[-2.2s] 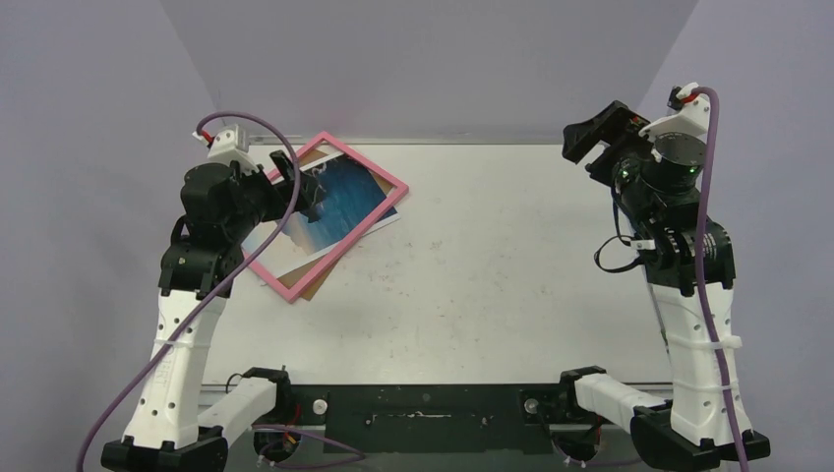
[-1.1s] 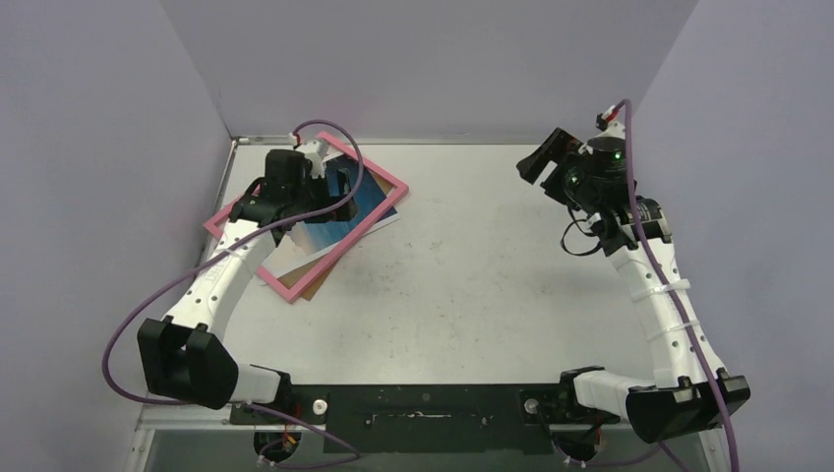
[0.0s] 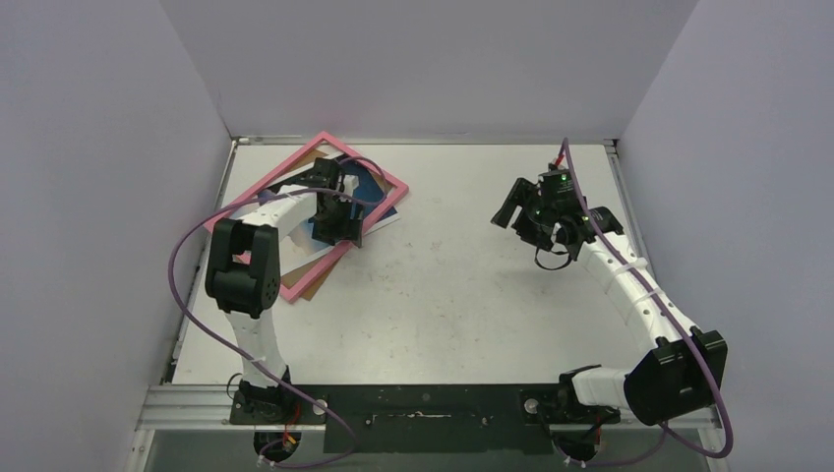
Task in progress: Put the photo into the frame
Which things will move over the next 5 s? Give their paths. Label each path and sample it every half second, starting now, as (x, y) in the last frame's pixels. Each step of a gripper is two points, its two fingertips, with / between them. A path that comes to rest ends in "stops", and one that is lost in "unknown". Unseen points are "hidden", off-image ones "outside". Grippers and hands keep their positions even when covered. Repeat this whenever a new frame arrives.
pink wooden picture frame: (306, 213) (306, 213) (300, 217) (289, 219) (300, 211) (340, 212) (388, 211) (413, 212) (423, 220) (435, 229) (454, 236)
robot's left gripper: (335, 243)/(359, 245) (345, 237)/(357, 238) (351, 234)/(356, 235) (343, 217)/(350, 218) (346, 194)/(353, 194) (381, 187)/(388, 185) (416, 167)/(421, 164) (436, 166)/(439, 162) (439, 173)/(442, 168) (442, 182)/(444, 177) (432, 186)/(441, 173)
robot's right gripper: (493, 221)/(522, 237) (493, 227)/(521, 243) (492, 230)/(520, 245) (492, 230)/(520, 245) (479, 221)/(506, 239) (454, 206)/(475, 228) (438, 178)/(454, 202) (450, 142)/(462, 171) (450, 148)/(461, 173) (448, 146)/(453, 157) (459, 151)/(463, 159)

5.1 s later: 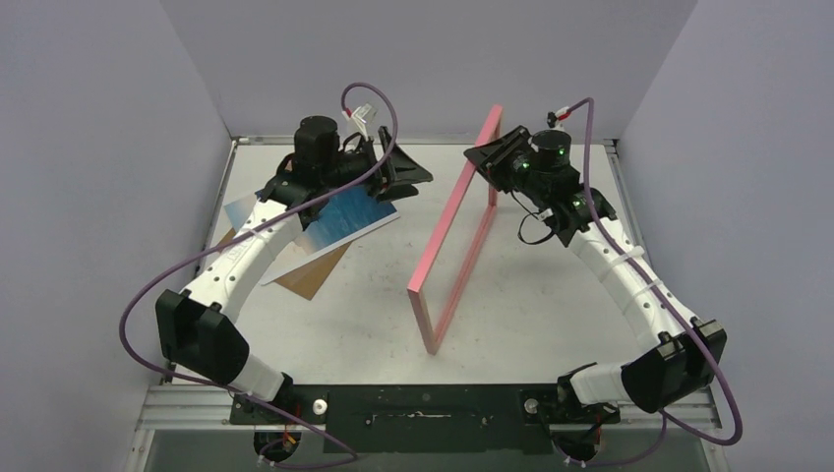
pink wooden picture frame: (459, 239) (502, 266) (531, 266) (535, 256) (532, 256) (532, 256) (530, 255) (527, 253) (524, 252) (503, 244) (489, 240)
robot's left gripper: (418, 189)/(431, 175) (367, 201)/(393, 187) (353, 231)/(383, 218) (346, 241)/(378, 227) (345, 242)/(377, 229) (370, 245)/(401, 241) (384, 254)/(412, 251) (387, 255)/(414, 252) (394, 256)/(418, 254) (402, 264)/(426, 264) (388, 252)/(413, 252)
robot's right gripper: (468, 153)/(473, 161) (506, 185)/(515, 191) (504, 193)/(513, 197) (481, 210)/(490, 213) (468, 203)/(490, 212) (547, 192)/(576, 208) (590, 252)/(622, 272) (582, 265)/(609, 280) (577, 269)/(591, 276) (552, 264)/(562, 266) (542, 264)/(552, 265)

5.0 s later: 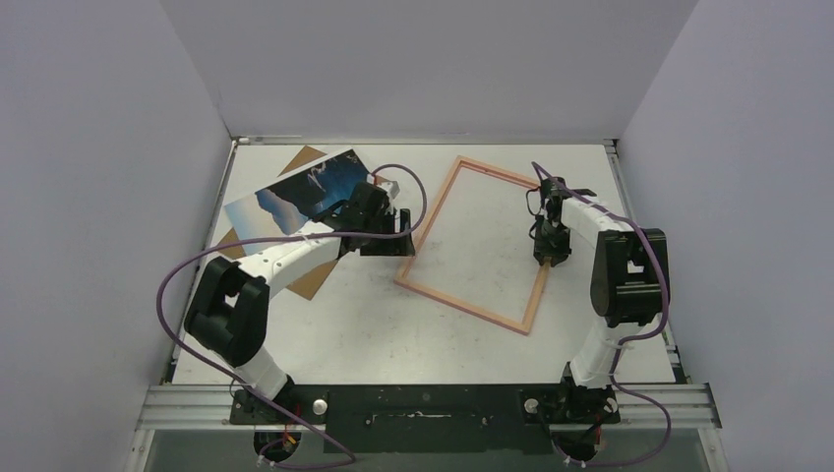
robot's left gripper: (387, 252)/(413, 252) (350, 239)/(377, 234) (313, 225)/(337, 215) (318, 232)/(338, 224) (324, 231)/(335, 226) (320, 238)/(327, 235) (319, 238)/(323, 236) (319, 238)/(323, 237) (319, 238)/(323, 237) (319, 240)/(323, 238) (297, 253)/(300, 251)
robot's right gripper: (542, 264)/(552, 265) (536, 235)/(566, 240) (499, 231)/(526, 241) (439, 217)/(458, 227) (404, 190)/(417, 202) (393, 194)/(407, 204) (392, 191)/(405, 204) (387, 185)/(397, 200) (380, 183)/(387, 194) (388, 192)/(389, 194) (391, 176)/(392, 177)

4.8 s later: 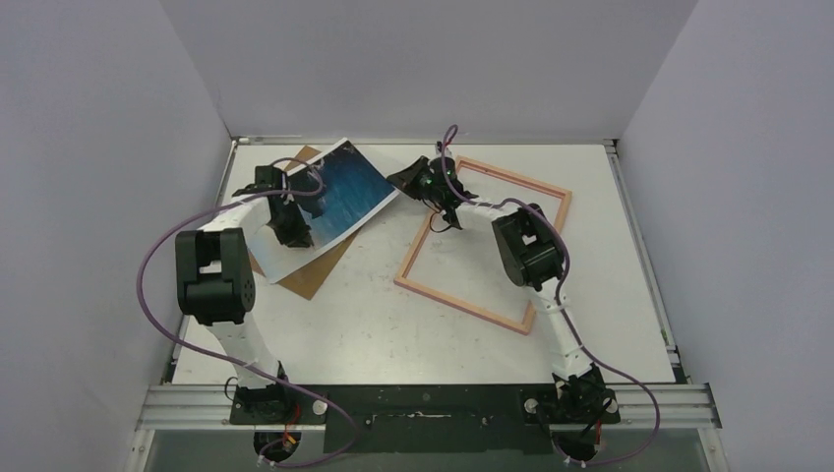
blue seascape photo: (313, 211) (317, 209) (316, 210) (316, 211) (318, 208) (325, 196) (314, 225) (307, 231) stops
clear plastic sheet: (317, 210) (319, 207) (320, 208) (320, 209) (325, 205) (338, 190) (372, 187) (417, 165) (438, 145) (445, 120) (438, 99)
robot's left gripper: (308, 245)/(312, 243) (291, 265)/(294, 263) (290, 267)/(293, 264) (290, 267)/(294, 264) (285, 274)/(289, 271) (276, 275)/(281, 269) (275, 279)/(280, 273) (276, 277)/(281, 271) (271, 198)/(294, 177) (296, 137)/(320, 126) (315, 81)/(336, 92)
robot's right gripper: (389, 178)/(391, 179) (391, 173)/(393, 175) (398, 173)/(401, 177) (392, 173)/(395, 177) (394, 176)/(395, 177) (398, 127)/(400, 128) (417, 143)/(419, 144) (464, 97)/(467, 97) (477, 92)/(479, 92) (500, 78)/(503, 77) (508, 64)/(511, 62)

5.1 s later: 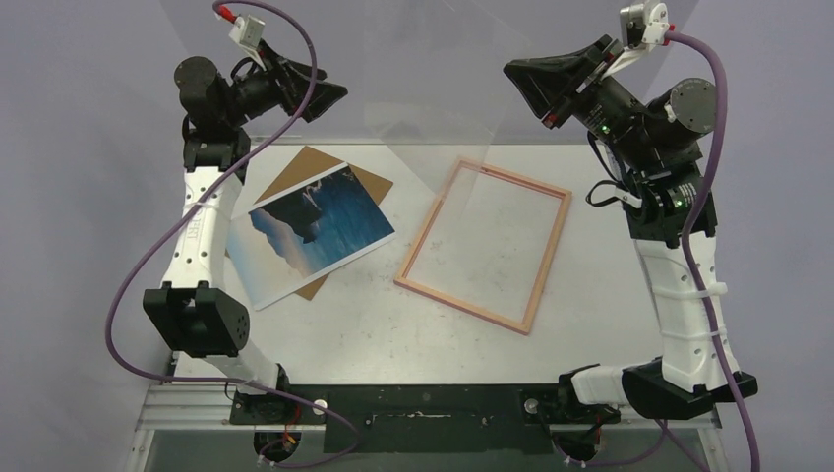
clear plastic sheet: (437, 95) (417, 104) (414, 111) (410, 117) (406, 121) (399, 120) (394, 95) (387, 73) (388, 80) (393, 85) (401, 81)
robot's left gripper: (324, 72)/(344, 87) (329, 51)/(343, 75) (335, 69)/(336, 91) (333, 92)/(333, 99) (328, 111)/(328, 114) (325, 98)/(325, 102) (319, 63)/(319, 66) (305, 34)/(306, 37) (295, 17)/(295, 19) (290, 13)/(290, 16) (292, 21)/(301, 35)
robot's right gripper: (508, 63)/(511, 61) (503, 75)/(505, 72) (512, 77)/(514, 73) (516, 82)/(518, 78) (513, 106)/(526, 85) (484, 130)/(511, 91) (474, 129)/(490, 98) (467, 121)/(469, 100) (459, 133)/(458, 113) (462, 110)/(462, 107) (472, 89)/(472, 88)

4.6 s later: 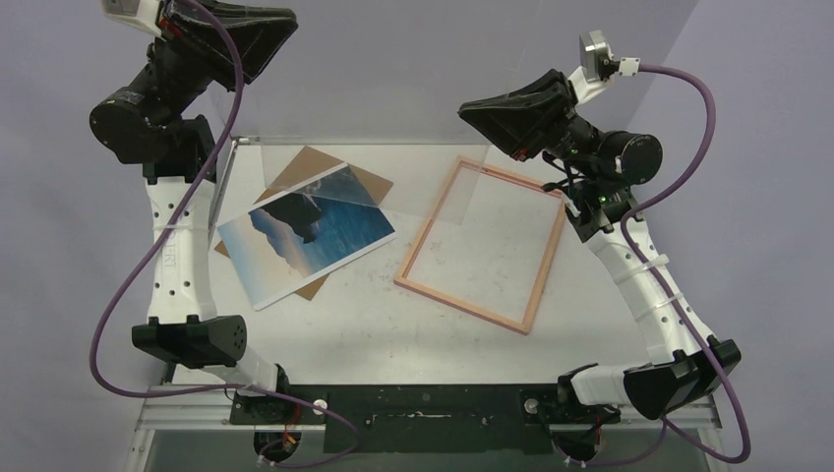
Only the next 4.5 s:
clear plastic sheet: (394, 86) (403, 83) (426, 119) (451, 164) (474, 218) (486, 233) stops
robot's left gripper: (290, 10)/(291, 17) (283, 28)/(293, 38) (291, 102)/(299, 93) (336, 150)/(345, 135) (369, 198)/(381, 183) (391, 217)/(404, 207) (391, 224)/(404, 215) (398, 228)/(409, 221) (407, 230)/(416, 226) (409, 232)/(416, 229)
robot's right gripper: (462, 108)/(462, 105) (474, 86)/(474, 85) (485, 96)/(487, 97) (498, 148)/(500, 150) (500, 212)/(501, 214) (516, 225)/(517, 227) (517, 234)/(518, 236) stops

